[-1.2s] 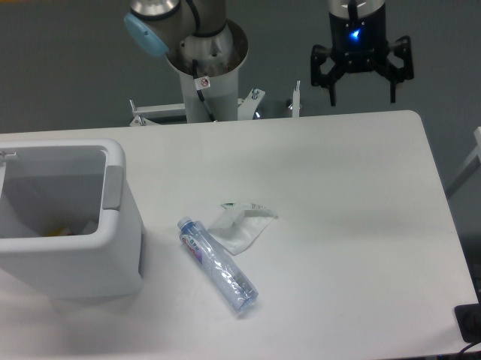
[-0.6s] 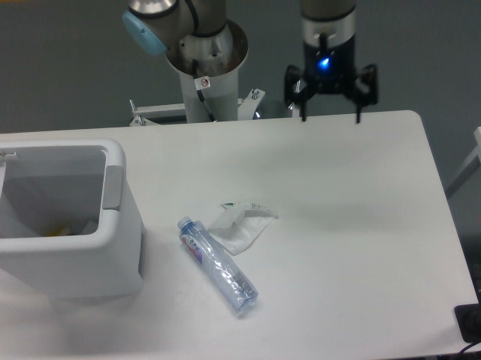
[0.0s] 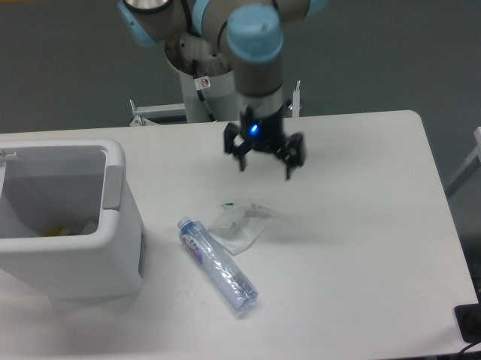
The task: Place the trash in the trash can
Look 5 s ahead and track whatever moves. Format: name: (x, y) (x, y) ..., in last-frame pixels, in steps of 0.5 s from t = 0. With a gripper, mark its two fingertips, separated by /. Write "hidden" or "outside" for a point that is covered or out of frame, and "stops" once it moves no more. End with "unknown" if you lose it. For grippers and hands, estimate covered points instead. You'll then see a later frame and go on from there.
clear plastic wrapper: (242, 227) (242, 227) (242, 227) (245, 227) (263, 223) (261, 236) (144, 191) (60, 190) (56, 218) (69, 239) (69, 239)
gripper: (285, 175)/(243, 168) (253, 212)/(219, 193) (245, 224)/(215, 206) (230, 217)/(230, 217) (242, 215)/(242, 215) (246, 226)/(246, 226) (131, 175)/(131, 175) (23, 173)/(23, 173) (47, 174)/outside (198, 185)/(138, 185) (277, 242)/(232, 257)

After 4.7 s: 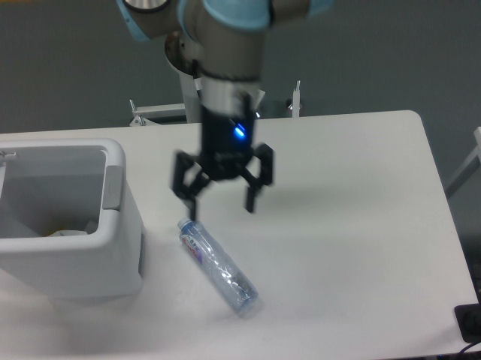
clear plastic water bottle: (218, 266) (218, 266) (218, 266) (218, 266) (218, 266) (224, 262) (225, 262) (240, 253) (255, 245) (177, 214) (41, 199)
gripper: (251, 208)/(200, 217) (283, 264)/(241, 281) (267, 287)/(227, 304) (265, 286)/(227, 303) (259, 283)/(223, 300) (254, 287)/(228, 299) (255, 289)/(230, 300) (265, 287)/(238, 299) (298, 270)/(257, 276) (206, 260)/(153, 251) (41, 230)/outside

